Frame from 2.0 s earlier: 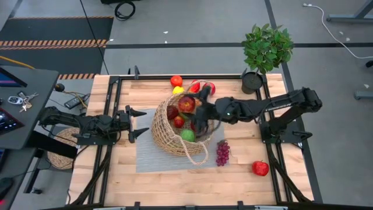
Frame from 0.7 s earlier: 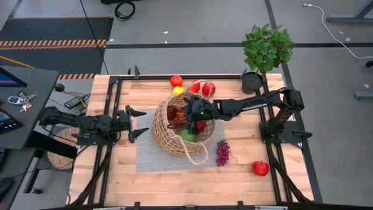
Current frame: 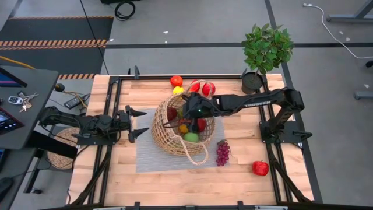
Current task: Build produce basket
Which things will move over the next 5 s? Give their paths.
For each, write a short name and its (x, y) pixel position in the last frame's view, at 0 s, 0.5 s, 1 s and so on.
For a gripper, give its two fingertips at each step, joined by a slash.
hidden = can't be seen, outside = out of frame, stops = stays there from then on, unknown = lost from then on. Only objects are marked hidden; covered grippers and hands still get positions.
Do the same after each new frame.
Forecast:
dark red apple: (186, 117) (196, 124) stops
bright red apple: (261, 169) (261, 169) (261, 169) (261, 169) (261, 169) hidden (249, 161) (239, 157) (241, 155) (242, 156) (239, 160)
robot's right gripper: (182, 123)/(183, 107) (193, 122)/(195, 104) (214, 130)/(217, 113) (234, 151)/(239, 136) (249, 167)/(256, 152) (270, 175)/(270, 158) (260, 169)/(259, 155) (248, 166)/(249, 152) (239, 161)/(242, 147) (237, 162)/(242, 147) (233, 161)/(240, 148)

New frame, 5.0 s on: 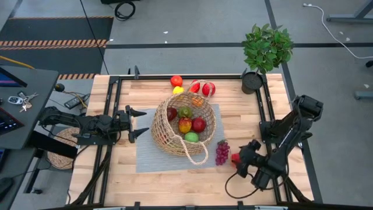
bright red apple: (239, 160) (249, 163) (249, 168) (249, 167) (249, 164) (248, 164) (248, 163) (247, 159) (241, 158) (233, 155) (223, 147)
robot's right gripper: (233, 161)/(240, 148) (234, 160)/(242, 147) (241, 169)/(248, 155) (250, 176)/(257, 162) (246, 171)/(253, 157) (246, 171)/(252, 158) (245, 169)/(250, 156) (243, 166)/(249, 153) (241, 163)/(246, 150) (228, 165)/(231, 150) (221, 160)/(221, 144)

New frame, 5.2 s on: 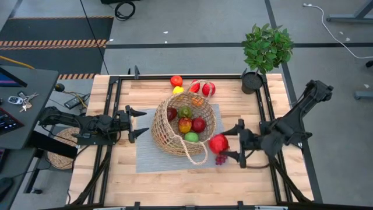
bright red apple: (219, 144) (211, 134) (206, 124) (203, 119) (199, 114) (192, 114) (189, 120) (187, 123) (188, 124) (192, 126) (198, 130)
robot's right gripper: (220, 152)/(220, 135) (214, 142)/(213, 124) (210, 132)/(208, 114) (210, 126)/(208, 108) (202, 123)/(202, 105) (192, 123)/(194, 105) (188, 129)/(190, 112) (186, 132)/(187, 116) (189, 132)/(191, 117) (189, 132)/(191, 116) (195, 129)/(196, 112)

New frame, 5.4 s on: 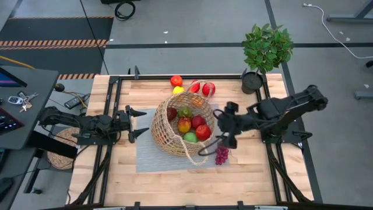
red pomegranate: (209, 89) (209, 89) (209, 89) (209, 89) (209, 89) (208, 90) (209, 91) (209, 86) (211, 75) (217, 72) (204, 93)
robot's right gripper: (217, 137)/(218, 119) (226, 131)/(229, 116) (221, 117)/(226, 106) (215, 97)/(223, 89) (207, 87)/(215, 78) (202, 93)/(209, 83) (202, 93)/(209, 85) (202, 87)/(209, 80) (205, 72)/(213, 61) (211, 77)/(216, 64) (199, 102)/(202, 84)

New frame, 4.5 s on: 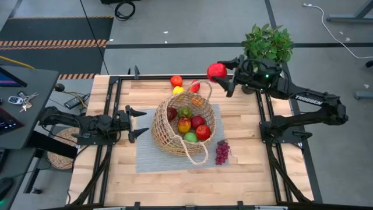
red pomegranate: (217, 72) (204, 93) (200, 100) (191, 108) (186, 113) (185, 114) (184, 116) (181, 115) (177, 114) stops
robot's right gripper: (211, 77)/(216, 64) (199, 102)/(202, 84) (196, 111)/(195, 98) (189, 117)/(187, 103) (183, 126)/(178, 113) (182, 125)/(178, 112) (182, 123)/(179, 109) (181, 119)/(180, 103) (188, 105)/(193, 88) (208, 110)/(211, 93) (230, 118)/(230, 102)

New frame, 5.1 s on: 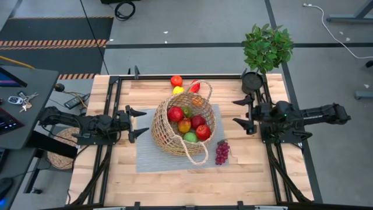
robot's right gripper: (233, 118)/(233, 102) (235, 121)/(233, 107) (230, 106)/(235, 96) (223, 94)/(230, 87) (207, 85)/(214, 79) (195, 84)/(204, 78) (191, 88)/(200, 82) (190, 91)/(198, 84) (190, 92)/(196, 87) (191, 88)/(196, 84) (190, 89)/(193, 82)

